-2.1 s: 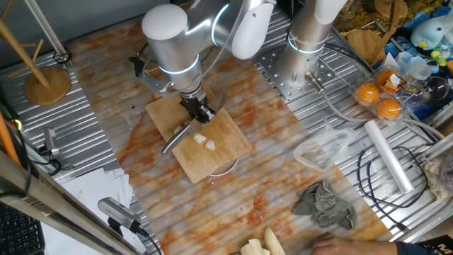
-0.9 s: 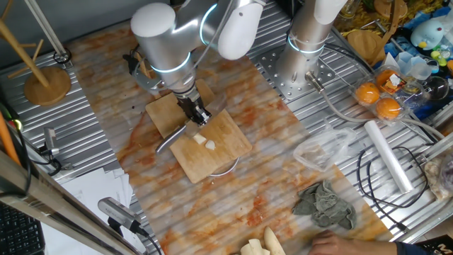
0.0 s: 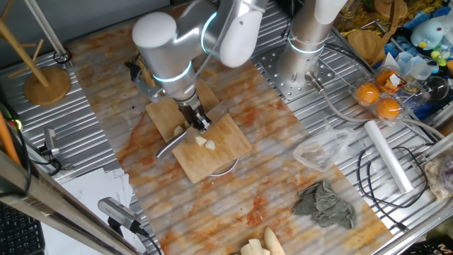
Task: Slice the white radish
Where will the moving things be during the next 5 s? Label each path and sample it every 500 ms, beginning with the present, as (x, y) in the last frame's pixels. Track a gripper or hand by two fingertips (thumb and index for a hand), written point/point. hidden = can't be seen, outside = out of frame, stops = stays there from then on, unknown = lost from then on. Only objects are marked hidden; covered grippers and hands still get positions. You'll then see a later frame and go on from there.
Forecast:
steel cleaver knife: (195, 130) (196, 131) (198, 128) (199, 123) (197, 123) (196, 122) (194, 117) (190, 114) (182, 112) (174, 109) (169, 99)
gripper: (203, 131)/(203, 130) (204, 134)/(204, 134) (204, 130)/(204, 130) (205, 124)/(204, 124) (204, 124)/(204, 124) (204, 129)/(204, 129) (204, 129)/(204, 129) (195, 110)/(195, 110) (183, 95)/(183, 95) (179, 108)/(178, 108) (181, 118)/(181, 118)

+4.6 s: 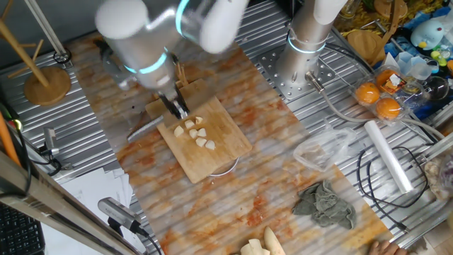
steel cleaver knife: (172, 108) (168, 96) (165, 87) (165, 87) (164, 82) (157, 73) (150, 64) (146, 59) (146, 60) (146, 62) (149, 67)
clear bag of yellow food: (439, 178) (430, 182) (423, 185) (423, 185) (423, 185) (423, 185) (423, 185) (423, 185) (421, 186) stops
clear bag of green vegetables: hidden hidden (449, 193) (449, 193) (449, 193) (449, 193) (449, 193) (446, 190) (437, 183) (431, 178) (432, 180)
human hand: (368, 254)/(375, 242) (368, 254)/(375, 241) (367, 254)/(374, 241) (366, 253)/(374, 239) (365, 253)/(379, 236) outside outside outside outside (419, 221)/(434, 195) outside
gripper: (181, 113)/(181, 112) (180, 113)/(180, 113) (174, 91)/(174, 91) (173, 91)/(173, 91) (174, 90)/(173, 90) (167, 76)/(167, 75) (161, 61)/(161, 61) (156, 66)/(156, 66) (155, 65)/(154, 65) (154, 69)/(154, 69) (158, 72)/(157, 72)

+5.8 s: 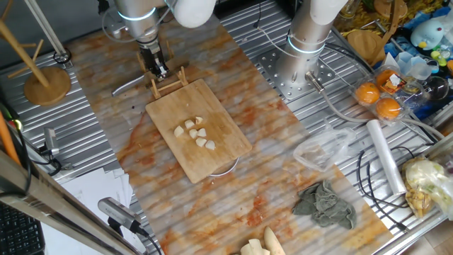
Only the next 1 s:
gripper: (160, 79)/(160, 79) (160, 80)/(159, 79) (161, 75)/(155, 69)

